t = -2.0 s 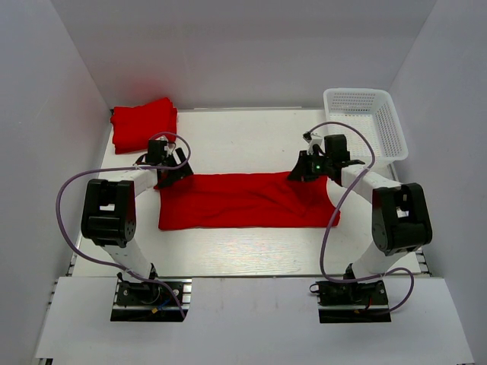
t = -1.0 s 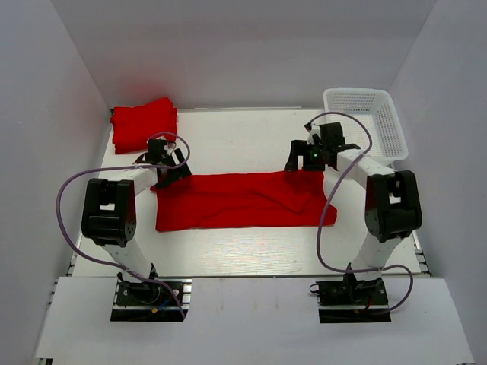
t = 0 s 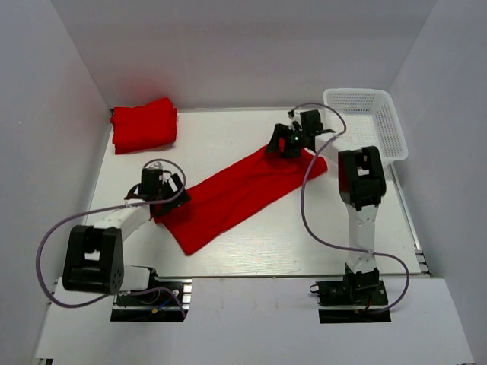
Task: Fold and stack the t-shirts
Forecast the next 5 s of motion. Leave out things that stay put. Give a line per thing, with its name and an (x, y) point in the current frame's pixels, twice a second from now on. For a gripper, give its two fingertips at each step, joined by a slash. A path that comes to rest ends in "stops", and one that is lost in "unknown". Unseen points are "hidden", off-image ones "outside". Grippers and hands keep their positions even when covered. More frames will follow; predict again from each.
red t-shirt: (240, 193) (252, 191) (252, 191) (252, 189) (257, 179) (269, 163) stops
robot's left gripper: (172, 210)/(191, 200) (216, 242)/(234, 240) (205, 200)/(228, 201) (187, 182)/(211, 177) (186, 172)/(208, 168) (200, 162)/(221, 160) (211, 200)/(232, 200) (230, 205)/(252, 211) (245, 216)/(256, 220) (251, 218)/(251, 218) (257, 211)/(257, 211)
robot's right gripper: (265, 152)/(280, 156) (248, 138)/(259, 138) (257, 129)/(274, 126) (250, 176)/(269, 172) (256, 153)/(275, 152) (262, 140)/(278, 135) (280, 172)/(299, 171) (288, 204)/(307, 205) (294, 204)/(315, 206) (295, 207)/(316, 210) (294, 209)/(315, 211)

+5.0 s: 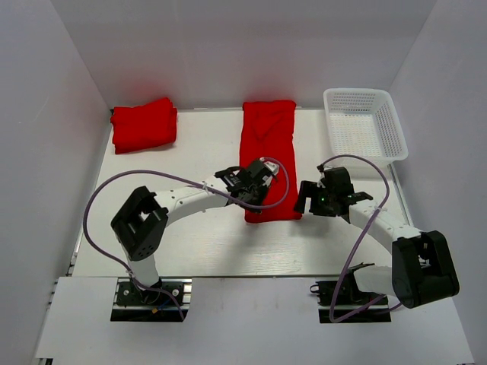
robot's left gripper: (258, 210)/(258, 210) (269, 213)/(269, 213) (253, 215)/(272, 227) (213, 202)/(238, 205) (214, 212)/(238, 212) (212, 214)/(235, 214) stops
robot's right gripper: (294, 209)/(315, 211) (295, 209)/(315, 212) (294, 209)/(315, 210) (280, 206)/(300, 202) (258, 201)/(278, 193) (264, 203)/(285, 197) (273, 203)/(295, 199) (281, 204)/(304, 201) (256, 180)/(277, 173) (270, 171)/(291, 167) (278, 174)/(299, 173)

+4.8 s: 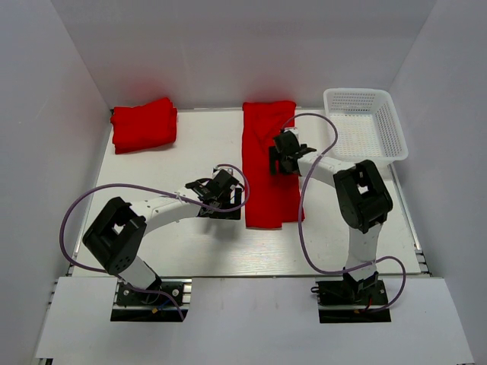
red t-shirt: (271, 164) (271, 164) (271, 164) (271, 166) (271, 170) (271, 166) (271, 155) (271, 149) stops
robot's left gripper: (212, 214)/(236, 216) (224, 210)/(246, 214) (234, 216)/(252, 220) (241, 221)/(250, 223) (245, 228)/(245, 228) (251, 219)/(251, 219) (251, 177)/(251, 177) (249, 150)/(249, 150) (245, 147)/(245, 147) (246, 151)/(246, 151) (221, 128)/(241, 126)
robot's right gripper: (277, 170)/(299, 169) (279, 172)/(301, 171) (289, 209)/(310, 211) (294, 214)/(302, 216) (299, 223)/(299, 223) (298, 222)/(298, 222) (297, 185)/(297, 185) (292, 156)/(292, 156) (293, 148)/(293, 148) (291, 149)/(291, 149) (282, 120)/(297, 128)

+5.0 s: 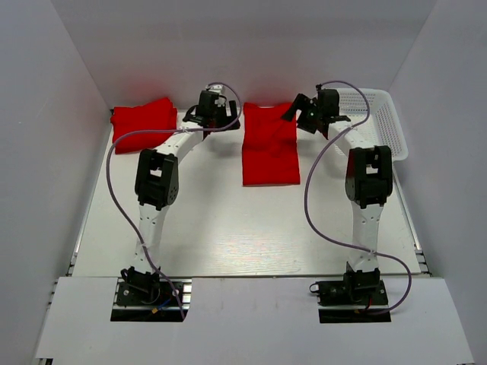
red t-shirt: (271, 145) (271, 145) (271, 145) (271, 145) (266, 156) (264, 161) (264, 161) (267, 164) (271, 169) (273, 162) (272, 156)
robot's left gripper: (220, 127)/(240, 125) (229, 151)/(248, 152) (235, 178)/(252, 180) (246, 184)/(247, 184) (243, 198)/(243, 198) (243, 206)/(243, 206) (242, 207)/(242, 207) (241, 207)/(241, 207) (244, 205)/(244, 205) (249, 165)/(249, 165) (246, 140)/(246, 140)
robot's right gripper: (282, 118)/(297, 126) (285, 150)/(303, 155) (286, 179)/(304, 183) (295, 185)/(295, 185) (300, 195)/(300, 195) (290, 202)/(308, 204) (284, 197)/(301, 199) (290, 201)/(290, 201) (299, 207)/(299, 207) (301, 179)/(301, 179) (300, 152)/(300, 152)

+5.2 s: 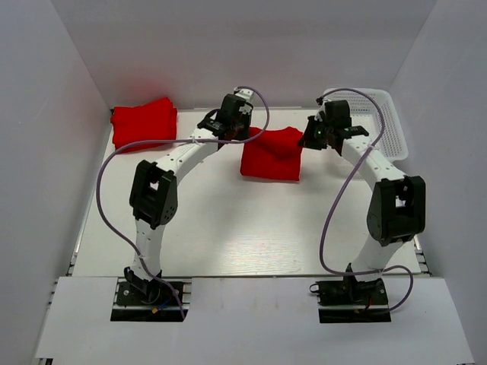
red t-shirt: (272, 154) (274, 149) (274, 144) (274, 144) (274, 144) (269, 161) (269, 191) stops
robot's left gripper: (246, 133)/(246, 133) (250, 127)/(250, 127) (238, 109)/(258, 111) (242, 120)/(261, 125) (250, 135)/(267, 140) (244, 162)/(260, 167) (229, 188)/(247, 193) (234, 164)/(253, 168) (242, 168)/(251, 170) (250, 172)/(250, 172) (248, 161)/(248, 161)
robot's right gripper: (300, 144)/(300, 144) (300, 136)/(300, 136) (289, 110)/(305, 116) (286, 113)/(303, 116) (280, 133)/(295, 138) (276, 156)/(289, 162) (277, 191)/(293, 194) (281, 177)/(299, 179) (282, 178)/(299, 182) (291, 177)/(291, 177) (298, 174)/(298, 174)

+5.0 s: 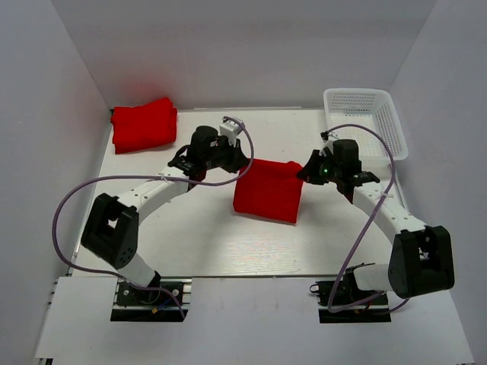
red t-shirt: (269, 190) (272, 183) (275, 180) (275, 180) (275, 181) (277, 182) (266, 181) (235, 152) (202, 116) (180, 114) (165, 111)
robot's left gripper: (248, 161)/(248, 161) (257, 151)/(257, 151) (252, 147)/(268, 154) (245, 147)/(263, 154) (248, 164)/(263, 171) (262, 173)/(265, 175) (252, 174)/(253, 174) (224, 142)/(225, 143) (197, 103)/(198, 104) (177, 101)/(178, 102) (159, 98)/(160, 98)
robot's right gripper: (298, 174)/(298, 174) (302, 170)/(302, 170) (297, 162)/(315, 169) (289, 158)/(308, 163) (288, 163)/(306, 166) (290, 173)/(309, 176) (299, 172)/(319, 175) (305, 170)/(326, 173) (302, 169)/(323, 172) (298, 162)/(318, 166) (295, 160)/(314, 164)

